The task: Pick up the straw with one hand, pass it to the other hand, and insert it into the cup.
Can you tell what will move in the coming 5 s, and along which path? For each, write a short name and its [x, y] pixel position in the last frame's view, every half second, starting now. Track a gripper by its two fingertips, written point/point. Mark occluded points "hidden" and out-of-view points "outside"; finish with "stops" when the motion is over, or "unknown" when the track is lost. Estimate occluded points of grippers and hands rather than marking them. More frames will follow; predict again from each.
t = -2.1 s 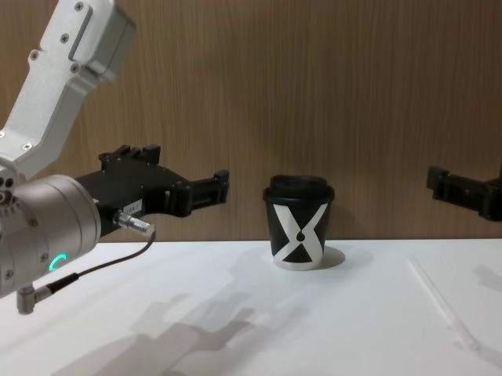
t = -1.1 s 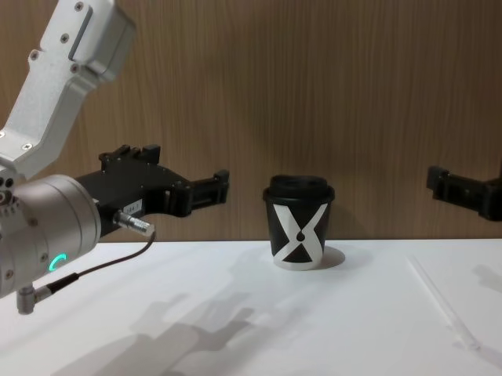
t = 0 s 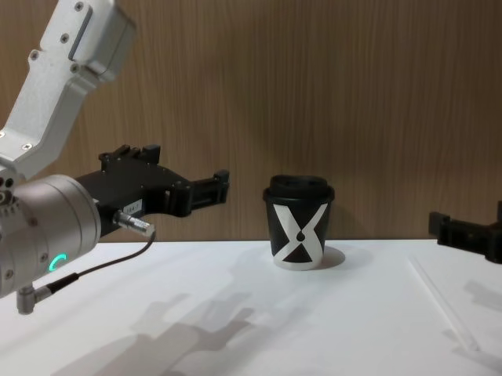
white straw: [443, 303] [443, 303] [443, 303] [443, 303] [443, 303] [443, 303] [443, 303] [441, 303] [439, 303] [436, 302] [402, 296]
right gripper: [434, 224]/[500, 212] [428, 257]/[493, 242] [422, 290]/[485, 272] [423, 302]/[486, 287] [424, 314]/[485, 301] [416, 318]/[476, 307] [410, 318]/[470, 309] [413, 318]/[465, 311] [421, 320]/[459, 314] [429, 322]/[454, 317] [442, 323]/[448, 320]

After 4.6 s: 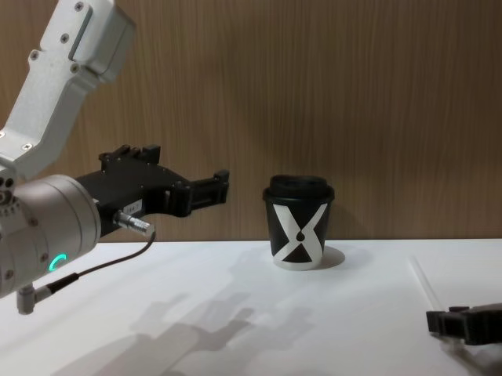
white straw: [435, 302] [402, 296] [412, 291] [439, 257] [466, 195] [482, 131] [469, 74] [455, 41] [450, 21] [452, 7] [459, 4]
left gripper: [224, 182]/[154, 155] [224, 182]/[154, 155] [224, 182]/[154, 155] [224, 182]/[154, 155] [224, 182]/[154, 155] [224, 182]/[154, 155] [224, 182]/[154, 155] [224, 182]/[154, 155] [225, 180]/[156, 153] [223, 161]/[154, 135] [211, 123]/[144, 99]
right gripper: [431, 322]/[453, 317] [442, 322]/[449, 320] [452, 315]/[458, 313] [464, 305]/[471, 303] outside outside outside outside [494, 66]/[499, 62] [485, 42]/[494, 37] [483, 30]/[493, 24]

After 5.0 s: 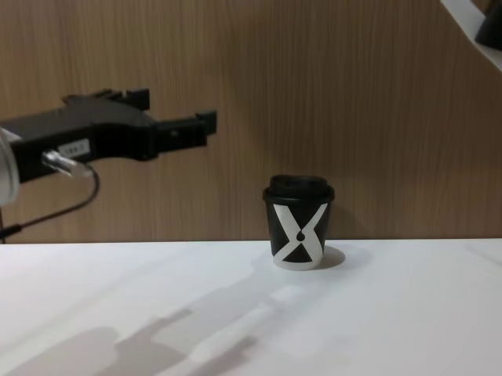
left gripper: [211, 123]/[144, 99] [192, 71]/[129, 61] [203, 32]/[144, 29] outside outside outside outside outside outside outside outside

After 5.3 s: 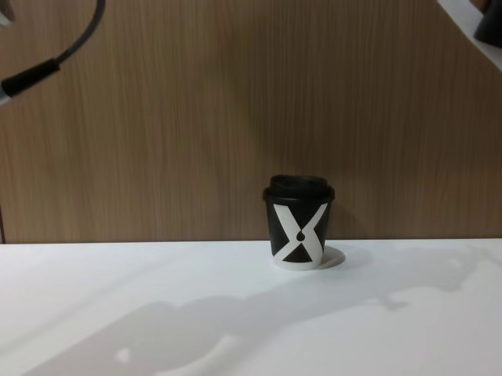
white straw: [455, 3] [413, 3] [372, 3] [335, 5] [301, 9] [267, 13] [287, 42] [299, 62] [300, 73] [304, 82] [305, 89]
left gripper: outside outside outside outside outside outside [293, 5]/[286, 3] [297, 14]/[290, 11] [299, 28]/[292, 24] [305, 39]/[297, 34] [306, 48]/[299, 42]
right gripper: [482, 27]/[491, 20] [488, 36]/[477, 14] [494, 44]/[464, 7] [496, 47]/[458, 5] stops

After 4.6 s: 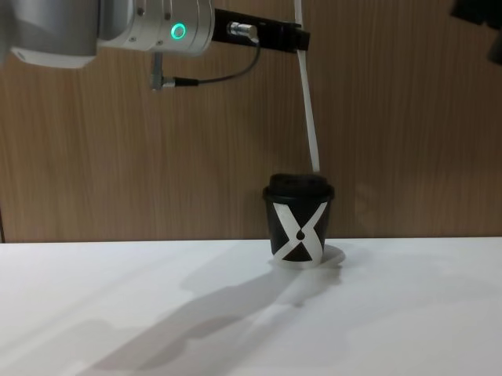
white straw: [305, 84] [305, 91] [310, 97] [312, 144] [320, 169] [324, 173] stops
left gripper: [306, 42]/[298, 36] [306, 49]/[299, 44] [311, 63]/[304, 58] [317, 69]/[305, 62] [327, 73]/[299, 63] [338, 76]/[290, 62] [336, 78]/[280, 64] [334, 73]/[280, 59] [330, 61]/[276, 45] [323, 52]/[269, 33] [313, 54]/[256, 32]
right gripper: [496, 47]/[458, 5] [496, 47]/[458, 5] [496, 47]/[458, 5] [496, 47]/[458, 5] [496, 47]/[458, 5] [496, 47]/[458, 5] [500, 39]/[474, 1] outside outside outside outside

